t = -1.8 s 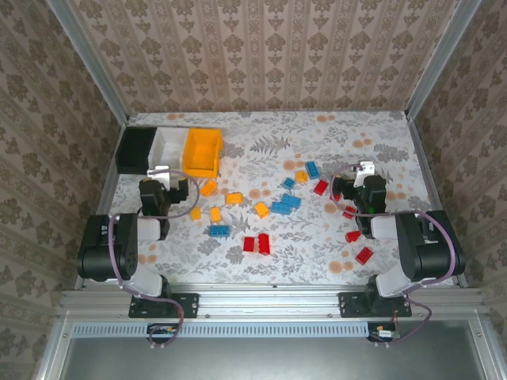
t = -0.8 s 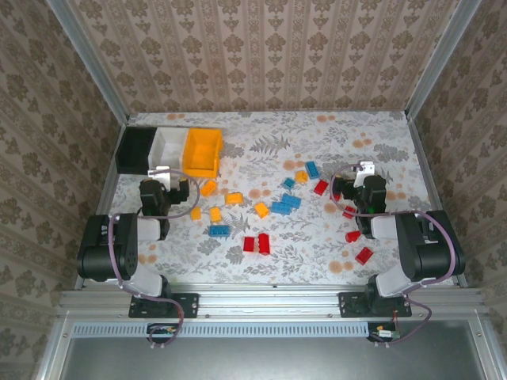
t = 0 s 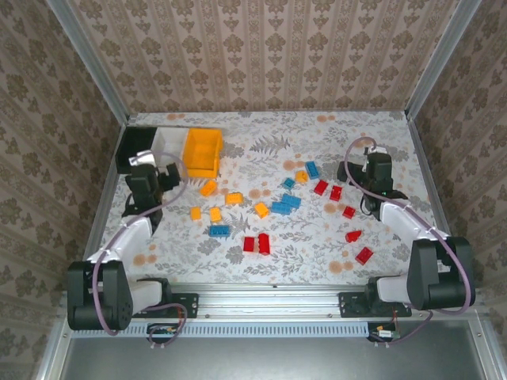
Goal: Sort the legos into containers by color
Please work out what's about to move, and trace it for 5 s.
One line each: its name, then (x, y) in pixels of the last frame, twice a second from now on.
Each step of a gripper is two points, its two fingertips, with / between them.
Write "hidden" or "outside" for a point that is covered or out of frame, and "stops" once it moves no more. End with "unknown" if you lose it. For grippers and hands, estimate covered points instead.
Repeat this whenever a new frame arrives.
black bin: (135, 150) (135, 150) (135, 150) (135, 150) (135, 150) (148, 149) (176, 148) (201, 148) (208, 148) stops
white bin: (168, 150) (168, 150) (168, 150) (168, 150) (168, 150) (180, 150) (209, 149) (234, 149) (241, 150) stops
orange bin: (202, 152) (202, 152) (202, 152) (202, 152) (202, 152) (214, 151) (243, 150) (269, 151) (275, 151) stops
robot's left gripper: (139, 173)/(168, 166) (139, 191)/(166, 177) (166, 192)/(190, 178) (176, 188)/(202, 177) (197, 157)/(220, 150) (223, 149)/(246, 144) (256, 148)/(277, 142) (289, 153)/(308, 143) (277, 151)/(299, 144) (253, 155)/(278, 154) (229, 163)/(255, 160)
robot's right gripper: (345, 165)/(373, 171) (346, 158)/(373, 169) (326, 175)/(350, 187) (319, 186)/(343, 198) (319, 185)/(343, 198) (323, 185)/(348, 198) (326, 194)/(352, 209) (331, 198)/(358, 213) (336, 203)/(361, 218) (353, 240)/(371, 256) (357, 253)/(371, 268)

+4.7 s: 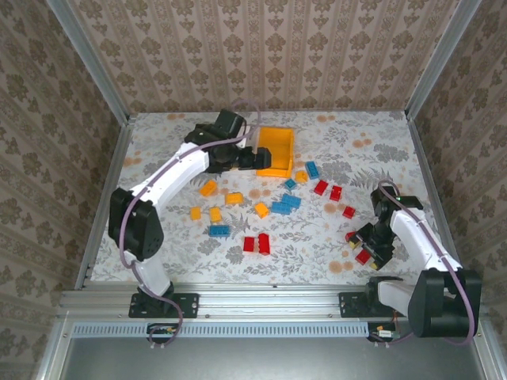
red lego brick: (364, 256) (363, 251) (362, 247) (354, 219) (308, 166) (280, 151) (280, 152) (282, 148) stops
robot's left gripper: (241, 165)/(267, 164) (227, 162)/(253, 159) (225, 162)/(251, 159) (219, 166)/(245, 162) (202, 172)/(226, 162) (183, 192)/(207, 178) (187, 195)/(210, 181) (214, 180)/(237, 168) (227, 182)/(250, 172) (221, 187)/(244, 177) (215, 188)/(239, 179)
robot's right gripper: (355, 249)/(370, 264) (359, 252)/(372, 265) (359, 250)/(366, 258) (358, 216)/(364, 224) (299, 150)/(305, 155) (273, 152)/(283, 157) (272, 143)/(288, 151) (336, 162)/(352, 176) (341, 215)/(358, 228) (343, 222)/(357, 234) (345, 224)/(358, 236)

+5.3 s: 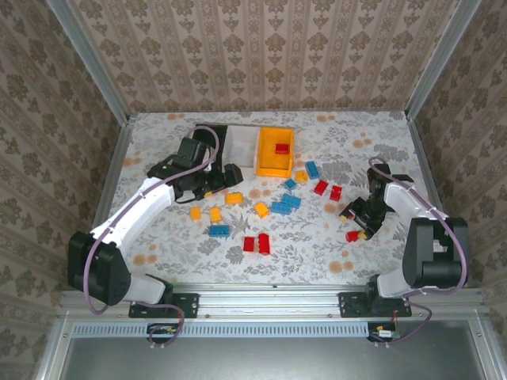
red sloped lego brick: (353, 236) (354, 236) (353, 232) (344, 221) (303, 180) (279, 155) stops
red lego brick: (349, 212) (349, 212) (349, 212) (349, 212) (349, 212) (349, 212) (349, 212) (349, 212) (349, 212) (350, 212) (347, 184)
robot's left gripper: (215, 189)/(239, 179) (218, 189)/(242, 179) (218, 188)/(242, 177) (215, 187)/(239, 176) (207, 189)/(231, 178) (190, 199)/(213, 185) (190, 201)/(212, 186) (203, 195)/(225, 182) stops
robot's right gripper: (345, 221)/(359, 234) (348, 226)/(363, 241) (345, 233)/(357, 245) (344, 220)/(351, 226) (293, 155)/(300, 160) (272, 154)/(281, 158) (271, 151)/(285, 157) (340, 190)/(358, 200) (338, 206)/(356, 214) (345, 211)/(354, 216) (342, 185)/(350, 190)

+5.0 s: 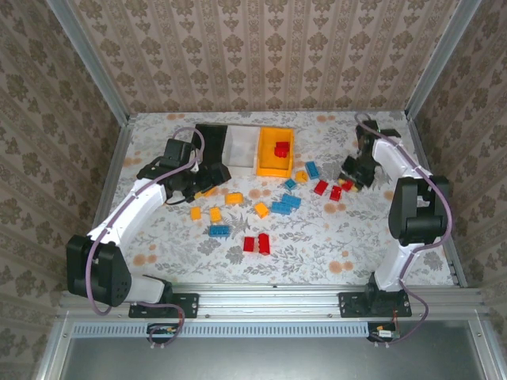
red lego brick: (347, 184) (282, 151) (276, 155) stops
red lego brick: (336, 193) (336, 193) (336, 193) (336, 193) (336, 193) (336, 193) (340, 195) (328, 172) (304, 152) (282, 151) (282, 157)
robot's left gripper: (205, 191)/(227, 178) (200, 195)/(222, 182) (191, 202)/(213, 187) (197, 202)/(219, 188) (206, 198)/(228, 185) (204, 197)/(227, 184) (204, 197)/(227, 185) (205, 198)/(227, 185) (204, 197)/(226, 185) (198, 201)/(220, 187) (195, 202)/(217, 188)
robot's right gripper: (342, 184)/(349, 188) (278, 149)/(285, 153) (270, 154)/(284, 162) (309, 156)/(324, 166) (332, 183)/(349, 192) (332, 191)/(346, 198) (334, 195)/(343, 200) (333, 184)/(340, 188) (293, 138)/(300, 142) (276, 152)/(284, 155) (273, 154)/(285, 160)

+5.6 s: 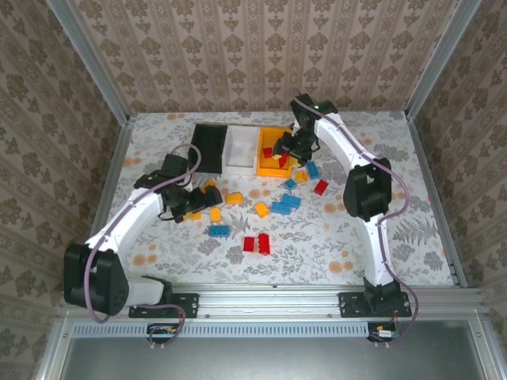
long blue lego brick: (219, 230) (219, 230) (219, 230) (217, 231) (219, 192) (236, 168) (246, 153) stops
robot's left gripper: (193, 214)/(218, 203) (206, 227)/(234, 226) (209, 232)/(232, 231) (211, 234)/(228, 234) (217, 196)/(233, 191) (234, 159)/(248, 150) (235, 155)/(254, 140) (222, 169)/(244, 156) (210, 208)/(234, 198) (208, 206)/(233, 197) (199, 211)/(225, 202)
robot's right gripper: (276, 159)/(289, 165) (287, 185)/(304, 192) (289, 186)/(306, 194) (289, 187)/(306, 194) (294, 196)/(311, 204) (305, 212)/(322, 221) (315, 201)/(332, 209) (312, 166)/(325, 171) (310, 159)/(324, 163) (306, 165)/(320, 168) (309, 170)/(319, 172)

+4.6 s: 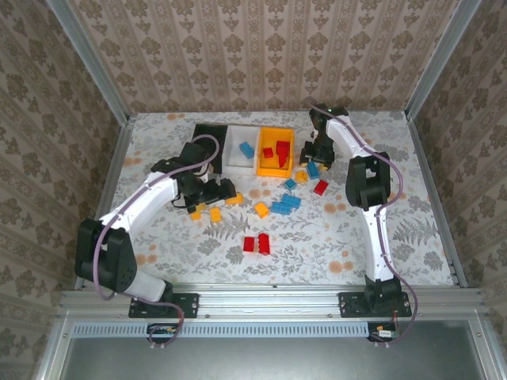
blue lego brick: (312, 169) (315, 169) (312, 150) (250, 127) (241, 142) (240, 152) (239, 154) stops
robot's left gripper: (206, 207)/(232, 197) (198, 213)/(225, 203) (200, 211)/(226, 200) (199, 214)/(224, 202) (191, 219)/(216, 206) (186, 224)/(211, 209) (191, 219)/(215, 204) (207, 207)/(231, 194) (225, 197)/(250, 187) (219, 198)/(244, 188) (213, 202)/(238, 191)
robot's right gripper: (306, 166)/(319, 169) (310, 170)/(319, 172) (306, 144)/(313, 147) (246, 121)/(250, 126) (236, 135)/(241, 139) (235, 129)/(244, 139) (248, 122)/(258, 131) (300, 131)/(314, 140) (324, 180)/(341, 189) (321, 183)/(335, 191) (314, 183)/(327, 191)

